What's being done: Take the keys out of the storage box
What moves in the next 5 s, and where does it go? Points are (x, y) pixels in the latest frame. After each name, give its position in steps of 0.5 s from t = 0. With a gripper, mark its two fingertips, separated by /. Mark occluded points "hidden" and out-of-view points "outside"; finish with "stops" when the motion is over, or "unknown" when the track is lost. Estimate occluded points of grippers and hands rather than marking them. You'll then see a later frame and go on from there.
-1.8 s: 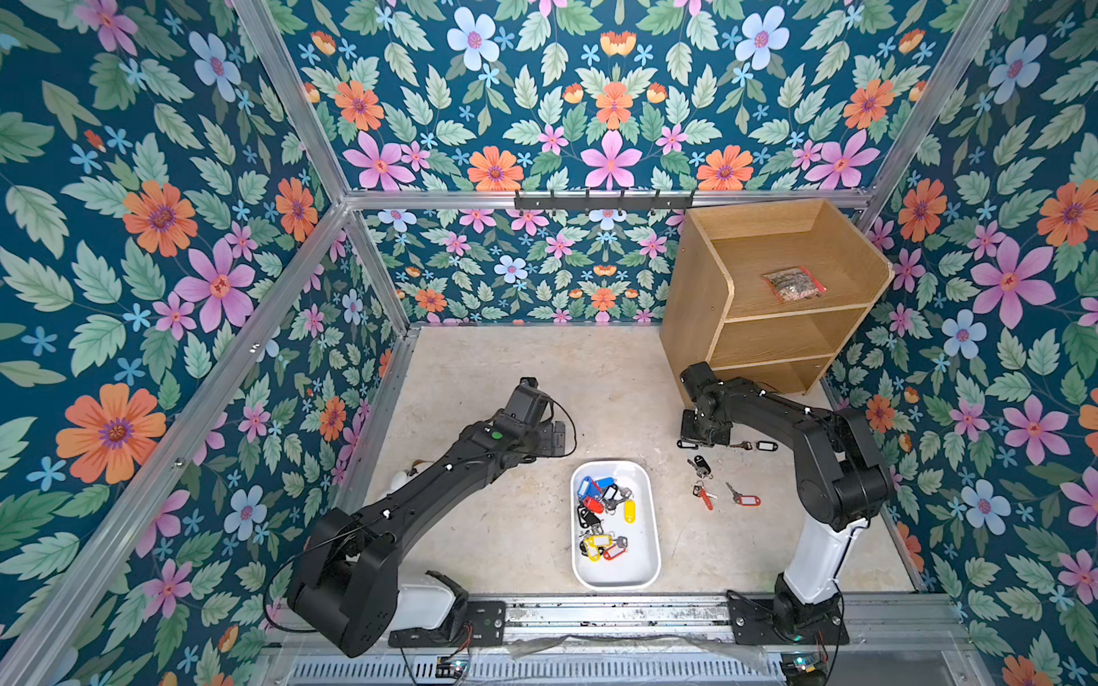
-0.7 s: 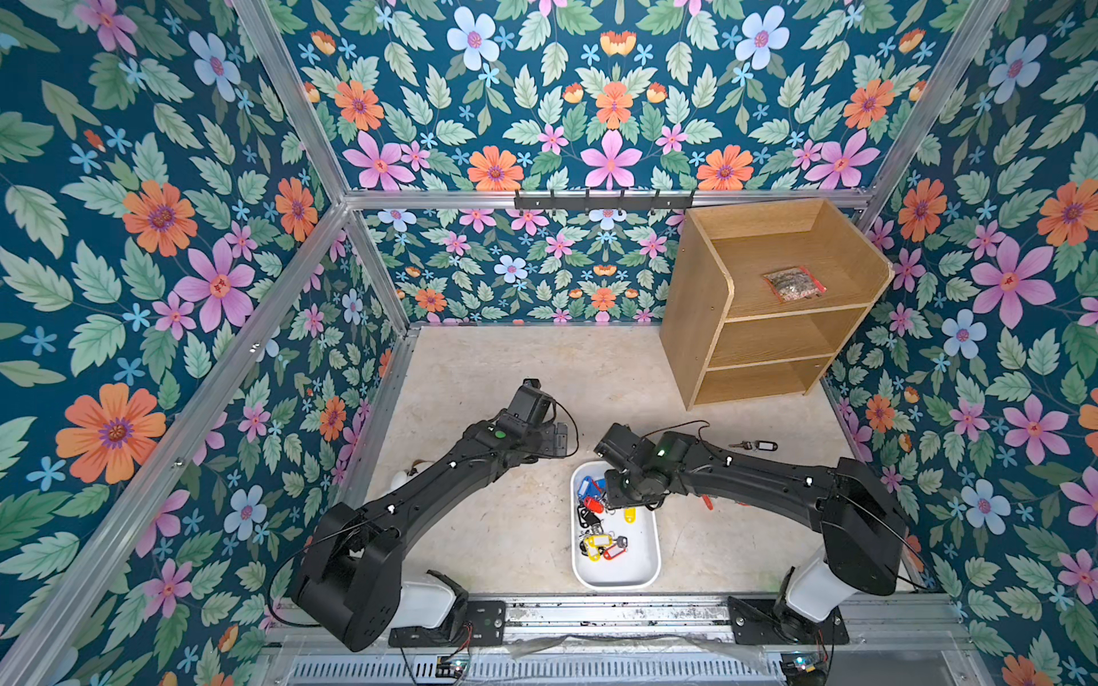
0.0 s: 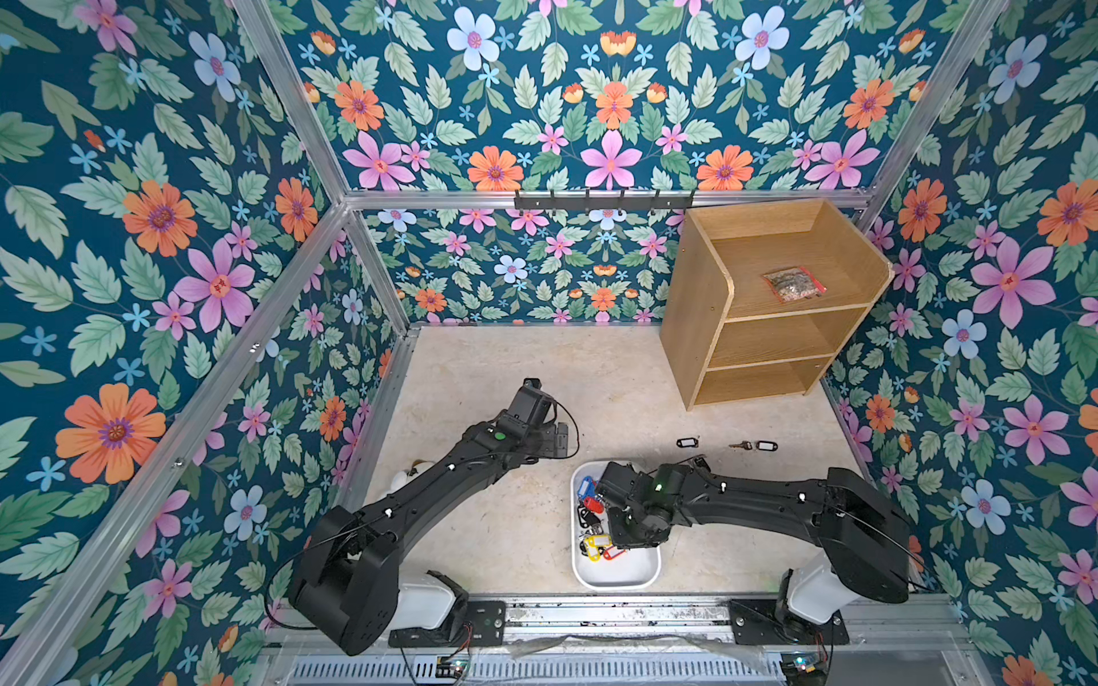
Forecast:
key with red tag: (616, 549) (614, 547) (621, 533) hidden (703, 551) stops
robot's right gripper: (617, 540)/(630, 539) (621, 548)/(630, 547) (620, 523)/(621, 523) (683, 512)/(683, 512) (697, 533)/(721, 541) (646, 503)/(661, 505) (594, 522)/(612, 522) (601, 528)/(611, 528) (608, 525)/(608, 525) (618, 517)/(619, 517) (662, 483)/(663, 483)

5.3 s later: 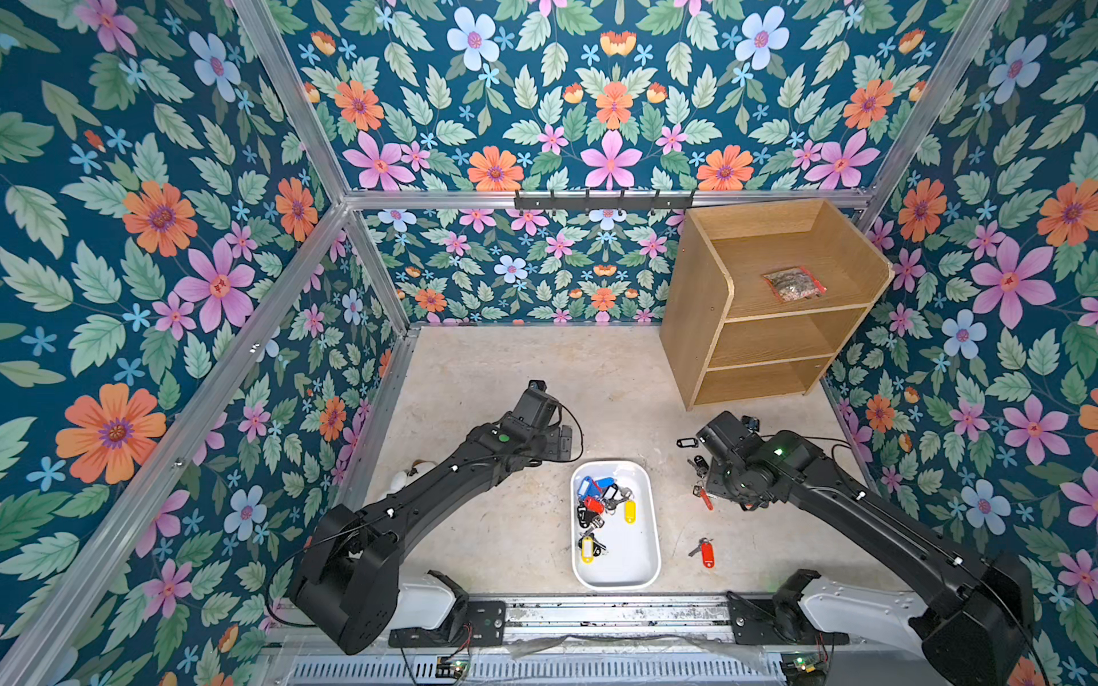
key with black tag: (588, 518) (588, 518) (588, 518) (588, 518) (588, 518) hidden hidden hidden hidden (755, 487) hidden
robot's right gripper: (726, 486)/(727, 486) (737, 524)/(755, 530) (662, 474)/(675, 476) (603, 485)/(616, 486) (592, 502)/(604, 503) (596, 513)/(608, 514) (602, 511)/(602, 511) (663, 474)/(663, 474) (753, 477)/(754, 477) (738, 438)/(755, 448) (635, 471)/(655, 474)

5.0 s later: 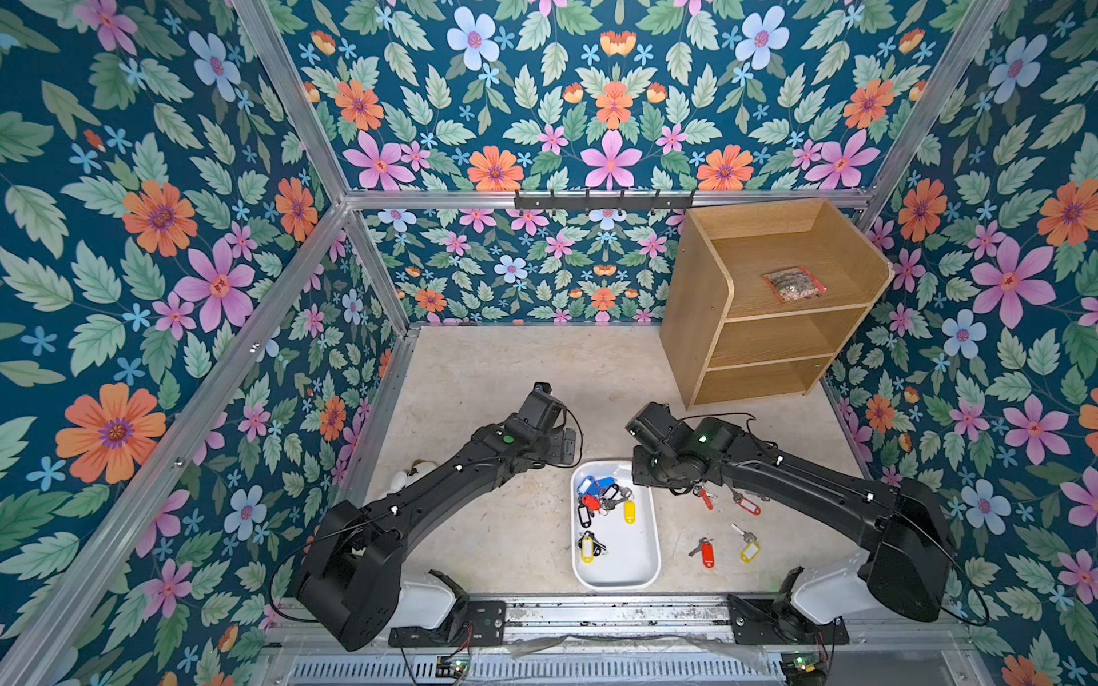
key with black tag: (611, 494) (611, 494) hidden hidden hidden hidden hidden (618, 502) (631, 502) (635, 514) (635, 514)
robot's right gripper: (635, 471)/(655, 474) (607, 493)/(623, 495) (622, 500)/(643, 504) (630, 497)/(647, 501) (614, 492)/(624, 494) (625, 498)/(634, 500) (626, 502)/(633, 503) (633, 479)/(633, 479) (689, 469)/(689, 469) (642, 479)/(643, 479) (719, 453)/(719, 453)

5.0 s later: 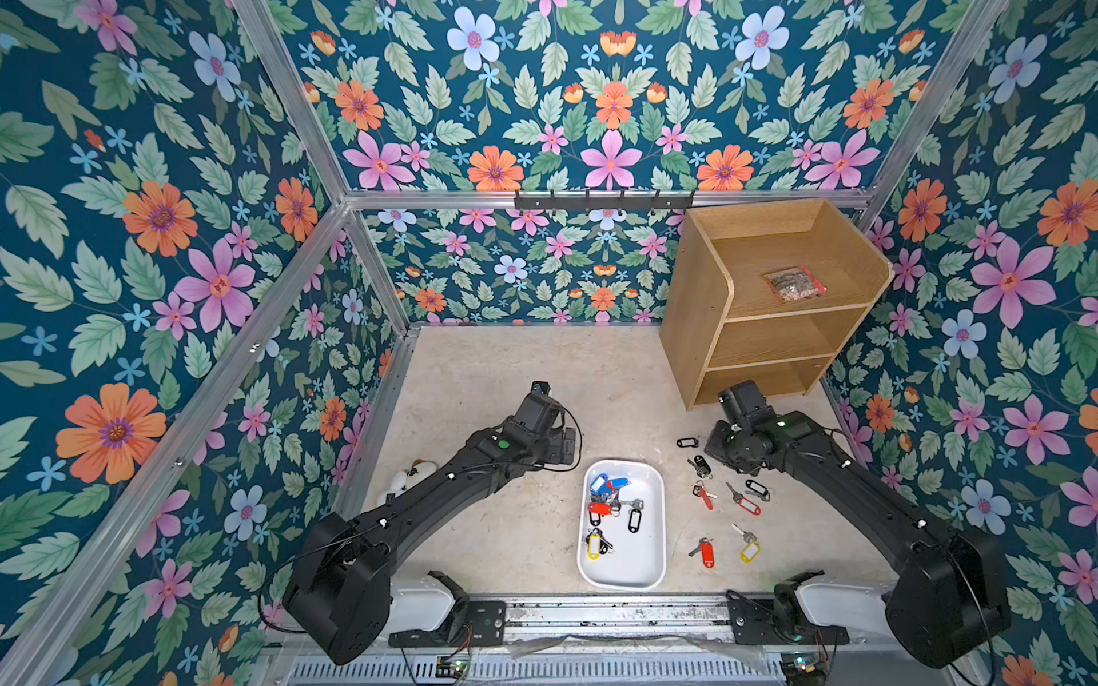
robot's left gripper: (527, 435)/(570, 440) (524, 435)/(568, 439) (518, 438)/(563, 438) (593, 448)/(635, 461) (617, 481)/(641, 497) (623, 499)/(642, 514) (622, 509)/(637, 521) (624, 507)/(634, 514) (630, 509)/(632, 510) (635, 496)/(637, 498) (622, 496)/(643, 509)
robot's right gripper: (719, 453)/(719, 453) (735, 458)/(736, 459) (741, 423)/(764, 439) (774, 445)/(799, 459) (773, 453)/(798, 466) stops

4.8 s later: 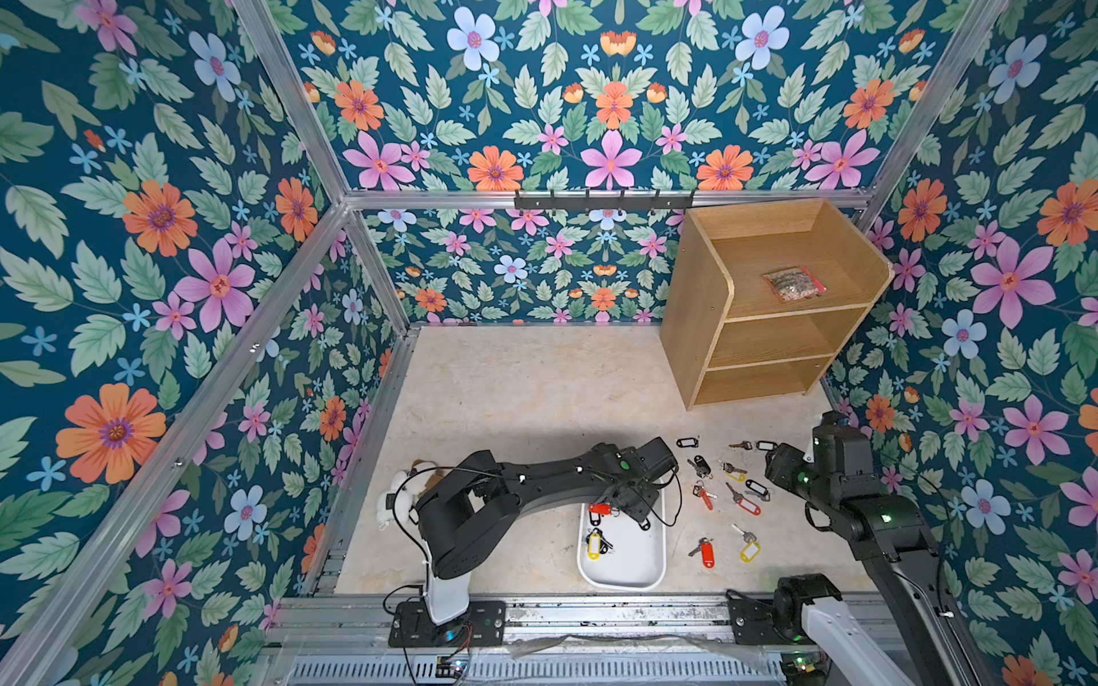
robot's left gripper: (625, 494)/(645, 508) (621, 495)/(640, 504) (627, 496)/(646, 503) (624, 494)/(640, 500) (627, 506)/(644, 502) (613, 511)/(630, 504) (620, 508)/(636, 501) (617, 506)/(629, 502) (621, 502)/(623, 502) (613, 464)/(615, 463) (517, 472)/(519, 471)

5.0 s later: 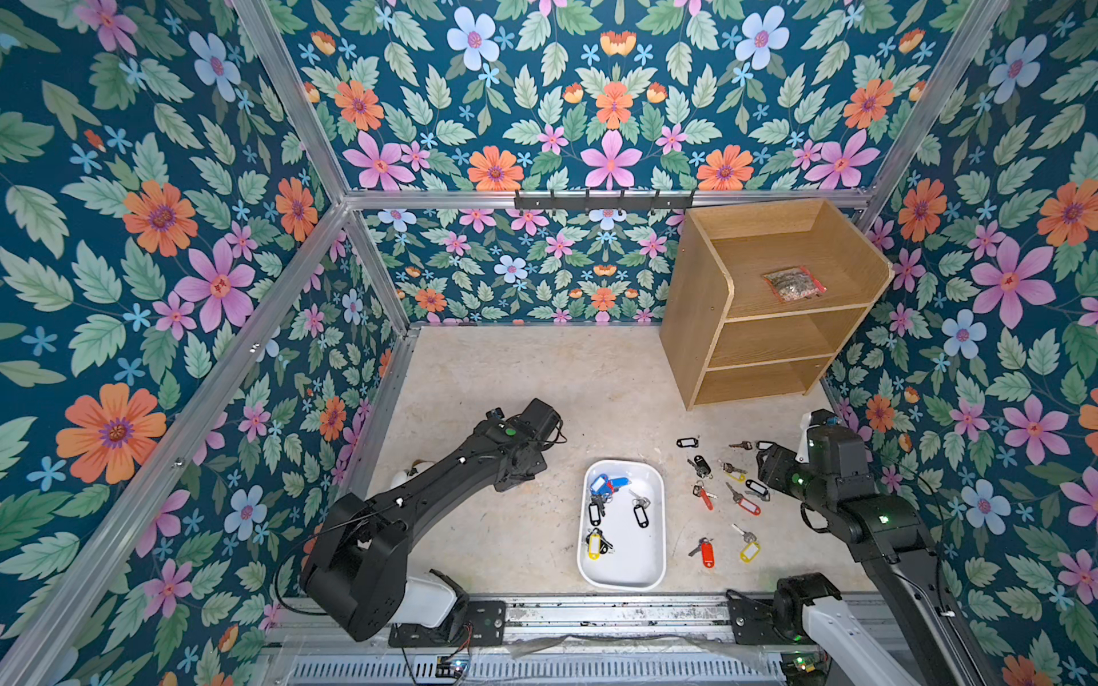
key with black tag: (640, 513) (640, 513) (640, 513) (640, 513) (641, 513) (643, 514) hidden hidden (525, 506) hidden hidden
robot's left gripper: (517, 472)/(519, 471) (520, 458)/(552, 446) (602, 470)/(625, 469) (631, 498)/(652, 496) (627, 506)/(647, 504) (636, 505)/(643, 504) (637, 491)/(639, 491) (565, 456)/(567, 455) (515, 498)/(529, 492) (560, 489)/(583, 484) (611, 523)/(633, 518)

